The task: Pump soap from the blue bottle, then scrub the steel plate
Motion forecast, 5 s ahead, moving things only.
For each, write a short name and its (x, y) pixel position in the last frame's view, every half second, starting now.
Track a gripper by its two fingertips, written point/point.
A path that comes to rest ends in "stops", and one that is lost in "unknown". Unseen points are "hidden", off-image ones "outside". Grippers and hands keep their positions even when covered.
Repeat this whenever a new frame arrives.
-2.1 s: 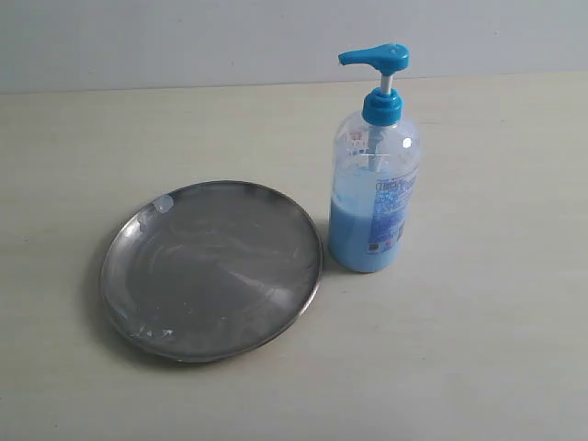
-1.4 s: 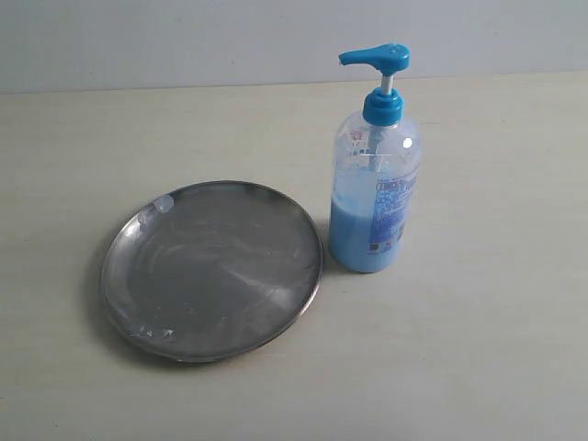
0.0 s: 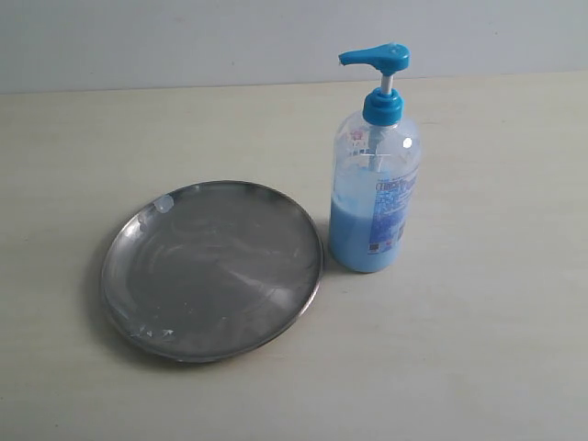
robot's right gripper: outside outside outside outside outside outside (550, 130)/(550, 130) (533, 158)/(534, 158) (492, 208)/(492, 208) (445, 208)/(445, 208) (439, 226)/(439, 226)

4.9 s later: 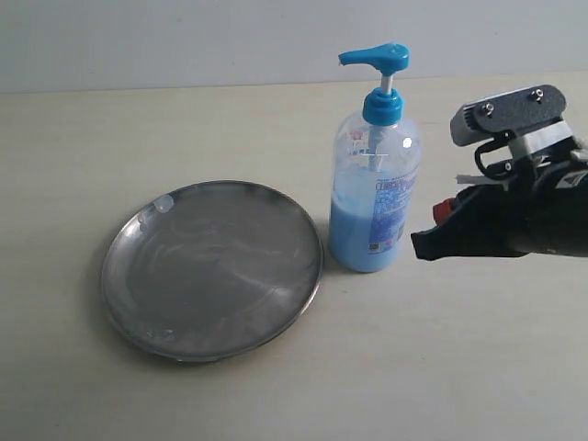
blue soap pump bottle: (374, 175) (374, 175) (374, 175) (374, 175) (374, 175) (374, 175) (374, 175) (373, 171) (372, 169) (368, 171) (359, 178)
robot's right gripper: (440, 217)/(440, 217) (448, 229)/(448, 229) (451, 223)/(452, 223) (395, 229)/(447, 202) (334, 220)/(419, 184) (328, 205)/(414, 183) (327, 185)/(412, 173) (321, 178)/(403, 170) (325, 175)/(396, 169) (322, 181)/(393, 166) (318, 190)/(388, 164)

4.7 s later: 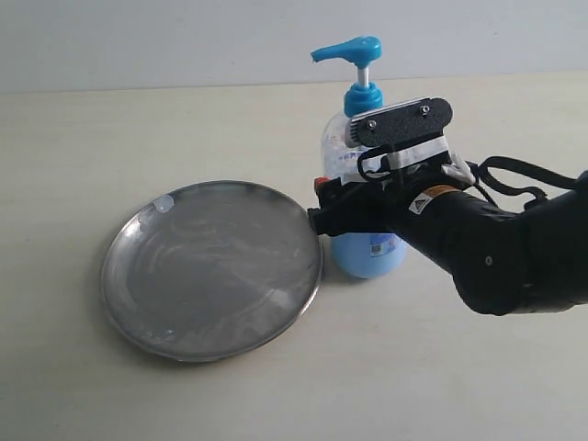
blue soap pump bottle: (366, 174) (354, 182) (342, 191) (340, 194) (341, 195) (340, 198) stops
robot's right gripper: (320, 185)/(391, 166) (318, 198)/(387, 168) (309, 210)/(376, 170) (306, 211)/(378, 172) (310, 213)/(382, 174) (309, 217)/(380, 177) (307, 216)/(377, 176) stops

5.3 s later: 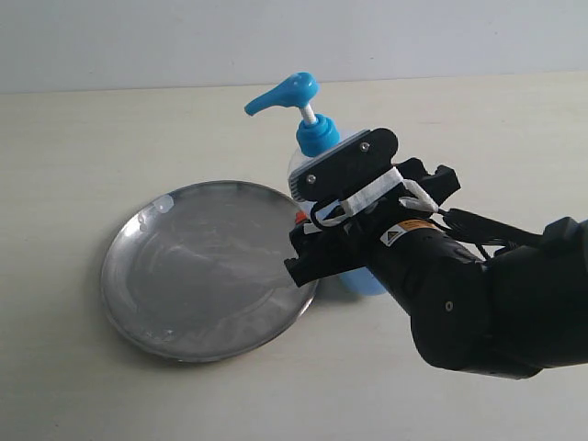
robot's left gripper: outside outside outside outside (100, 112)/(101, 112) (202, 57)/(203, 57) (250, 41)/(251, 41) (260, 46)/(261, 46) (288, 43)/(289, 43) (297, 58)/(298, 58) (313, 70)/(314, 70)

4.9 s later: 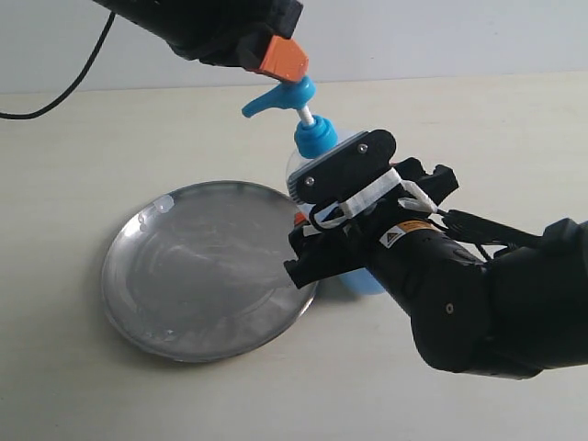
blue soap pump bottle: (334, 199) (334, 199) (334, 199) (335, 199) (337, 200) (340, 201) (344, 201) (348, 201) (355, 192) (371, 188) (380, 189)
robot's left gripper: (310, 69)/(311, 69) (308, 73)/(309, 73) (309, 75)/(310, 75) (318, 85)/(319, 85) (324, 99)/(325, 99) (330, 111)/(330, 111) (340, 118)/(340, 118) (347, 116)/(348, 116) (332, 65)/(332, 66) outside outside
robot's right gripper: (302, 218)/(372, 176) (302, 218)/(372, 176) (300, 217)/(370, 176) (301, 216)/(372, 177) (302, 215)/(373, 177) (304, 214)/(375, 177) (307, 212)/(379, 176) (309, 210)/(382, 176) (313, 211)/(384, 173) (339, 203)/(416, 174) (344, 203)/(424, 179)

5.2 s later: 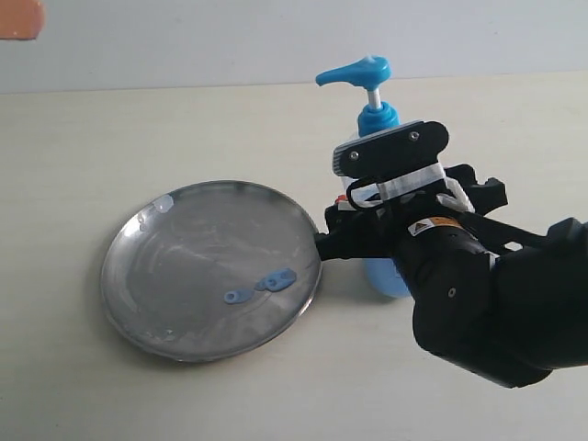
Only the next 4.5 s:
blue soap pump bottle: (383, 189) (369, 186) (408, 205) (403, 219) (399, 220) (403, 221) stops
robot's left gripper: (30, 9)/(31, 10) (53, 154)/(54, 154) (54, 144)/(55, 145) (54, 145)/(55, 146) (54, 145)/(55, 145) (54, 145)/(55, 145) (55, 145)/(56, 145) (55, 145)/(56, 145) (55, 145)/(56, 145) (61, 154)/(61, 154)
robot's right gripper: (345, 203)/(425, 179) (324, 197)/(404, 180) (356, 206)/(438, 202) (350, 224)/(430, 209) (345, 230)/(427, 207) (344, 218)/(436, 192) (352, 172)/(452, 153) (353, 176)/(456, 146) (385, 219)/(472, 189) (409, 237)/(436, 224)

